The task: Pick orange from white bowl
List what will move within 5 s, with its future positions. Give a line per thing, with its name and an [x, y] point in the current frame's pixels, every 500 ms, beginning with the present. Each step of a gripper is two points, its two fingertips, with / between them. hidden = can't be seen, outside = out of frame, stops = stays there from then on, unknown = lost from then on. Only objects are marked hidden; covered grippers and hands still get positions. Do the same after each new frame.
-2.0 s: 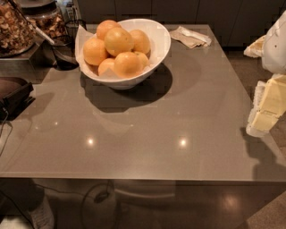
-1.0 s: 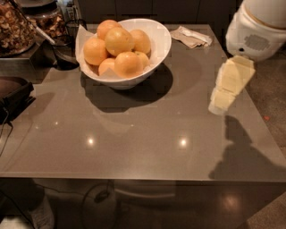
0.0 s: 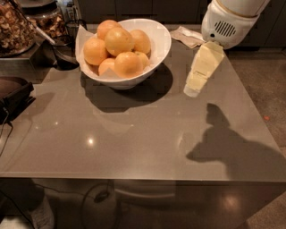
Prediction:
robot gripper with yellow fingers: [190, 93]/[205, 34] [172, 75]/[188, 22] [156, 61]/[171, 13] [147, 55]/[161, 10] [125, 44]/[137, 6] [122, 42]/[135, 5] [116, 42]/[128, 6] [112, 43]/[122, 9] [113, 43]/[121, 12] [111, 44]/[120, 13] [111, 47]/[119, 18]

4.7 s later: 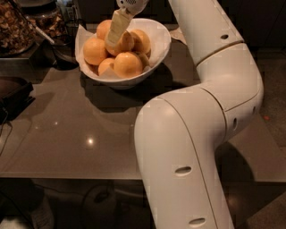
yellowish orange: [119, 42] [119, 42] [119, 42] [119, 42] [119, 41] [119, 41] [116, 39] [115, 37] [115, 36] [118, 35] [118, 33]
robot gripper with yellow fingers: [110, 45]/[119, 14] [111, 48]/[119, 20] [112, 51]/[120, 26] [113, 53]/[120, 30] [113, 53]/[121, 30] [113, 52]/[120, 30] [111, 50]/[117, 28] [109, 48]/[116, 26] [110, 47]/[116, 25] [112, 46]/[119, 24] [110, 44]/[117, 23]

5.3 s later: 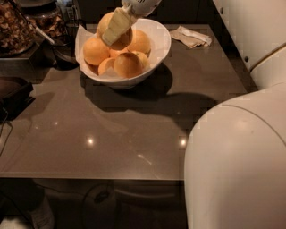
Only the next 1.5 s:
yellowish orange: [115, 31] [114, 34] [115, 35] [116, 40]
robot gripper with yellow fingers: [106, 42]/[114, 21] [105, 45]/[113, 23] [106, 46]/[113, 25] [105, 50]/[113, 28]

